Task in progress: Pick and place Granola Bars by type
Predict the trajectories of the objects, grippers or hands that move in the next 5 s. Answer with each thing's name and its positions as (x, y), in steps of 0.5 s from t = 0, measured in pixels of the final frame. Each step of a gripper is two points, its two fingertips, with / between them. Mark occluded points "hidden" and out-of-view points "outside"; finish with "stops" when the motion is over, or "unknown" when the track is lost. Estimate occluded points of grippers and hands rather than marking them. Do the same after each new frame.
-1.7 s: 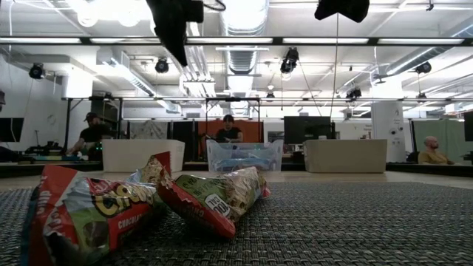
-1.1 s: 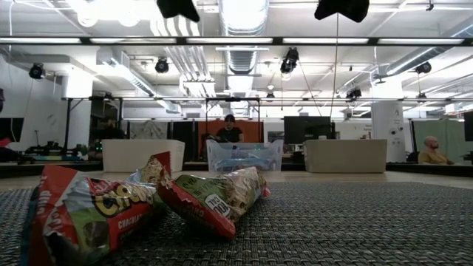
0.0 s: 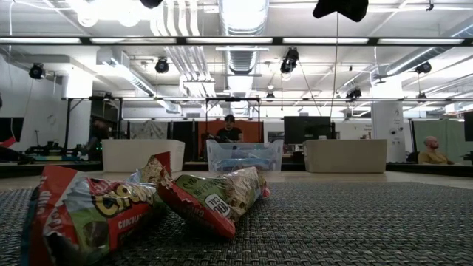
robot's left gripper: outside outside outside outside outside outside outside outside (162, 5)/(162, 5) stops
robot's right gripper: (315, 17)/(315, 17) outside outside outside outside outside (271, 65)/(233, 56) (285, 78)/(238, 70) (286, 81)/(238, 74) (281, 107)/(236, 98) (262, 105)/(220, 96)

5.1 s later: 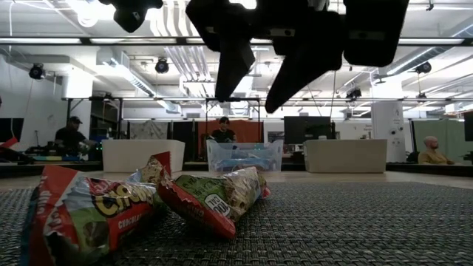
robot's left gripper: (162, 4)/(162, 4) (162, 4)/(162, 4) (162, 4)/(162, 4) (162, 4)/(162, 4) (160, 1)/(160, 1) outside outside stops
robot's right gripper: (264, 109)/(221, 100) (265, 114)/(222, 106) (231, 80)/(195, 77) outside outside outside outside (236, 2)/(197, 28) (266, 85)/(219, 91) (270, 137)/(220, 135) (287, 177)/(239, 171)

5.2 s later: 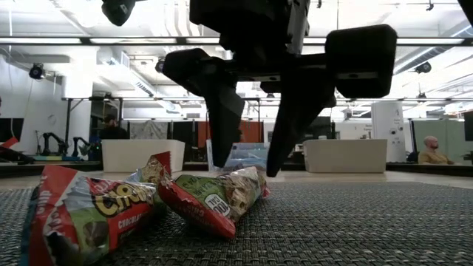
Chewy granola bar: (213, 199) (213, 199) (213, 199) (211, 199) (204, 194) (197, 188) (181, 120) (183, 106) (184, 94) (182, 80) (181, 66)
Chewy granola bar: (95, 211) (95, 211) (95, 211) (95, 211) (86, 210) (78, 210) stops
robot's left gripper: outside outside outside outside outside outside outside outside (126, 6)/(126, 6) outside (112, 8)/(112, 8)
robot's right gripper: (269, 175)/(223, 167) (267, 190)/(224, 180) (269, 194)/(226, 184) (268, 194)/(229, 185) (265, 193)/(245, 189) (259, 188)/(249, 187) (240, 131)/(233, 131) (228, 109)/(226, 111) (211, 103)/(212, 104) (208, 87)/(209, 88) (193, 74)/(194, 76)

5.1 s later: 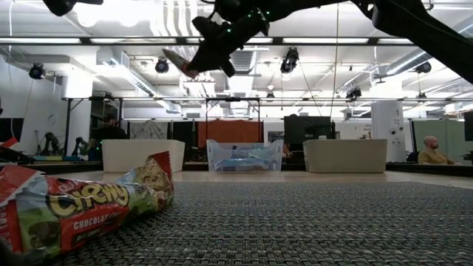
Chewy granola bar: (180, 64) (179, 76) (178, 89) (179, 88) (175, 83) (157, 106) (158, 111) hidden hidden hidden hidden
robot's left gripper: (114, 10)/(114, 10) (121, 13)/(121, 13) (123, 14)/(123, 14) (129, 19)/(129, 19) (132, 15)/(132, 15) (133, 14)/(133, 14) (133, 14)/(133, 14) (133, 14)/(133, 14) (133, 14)/(133, 14) (134, 10)/(134, 10) (142, 2)/(142, 2)
robot's right gripper: (189, 70)/(191, 72) (185, 82)/(187, 84) (183, 100)/(184, 102) (179, 85)/(181, 87) (179, 89)/(181, 91) (158, 108)/(159, 110) (159, 114)/(161, 117) (155, 109)/(160, 118) (151, 83)/(151, 84) (171, 30)/(171, 30) outside

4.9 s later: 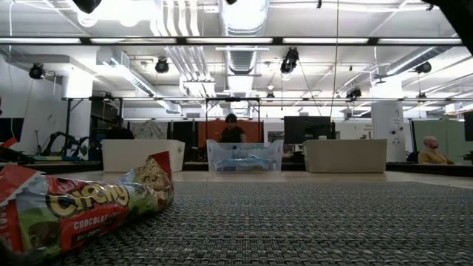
robot's left gripper: (141, 3)/(141, 3) outside outside outside outside outside outside outside (197, 12)/(126, 10) (167, 80)/(84, 94) (167, 153)/(91, 167)

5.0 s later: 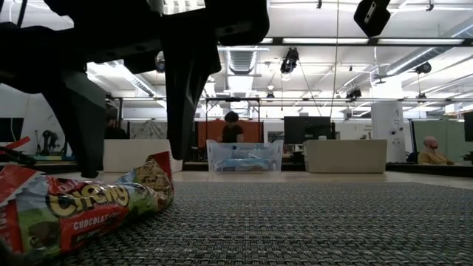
Chewy granola bar: (80, 209) (80, 209) (84, 210) (92, 211) (104, 211) (116, 210) (121, 207) (173, 102) (231, 98) (233, 61) (220, 43)
robot's left gripper: (167, 153)/(91, 167) (163, 179)/(91, 192) (176, 191)/(105, 208) (166, 195)/(107, 208) (156, 198)/(115, 207) (153, 186)/(127, 191) (150, 182)/(133, 186) (181, 122)/(165, 126) (201, 110)/(188, 113) (214, 75)/(206, 77) (207, 48)/(204, 49)

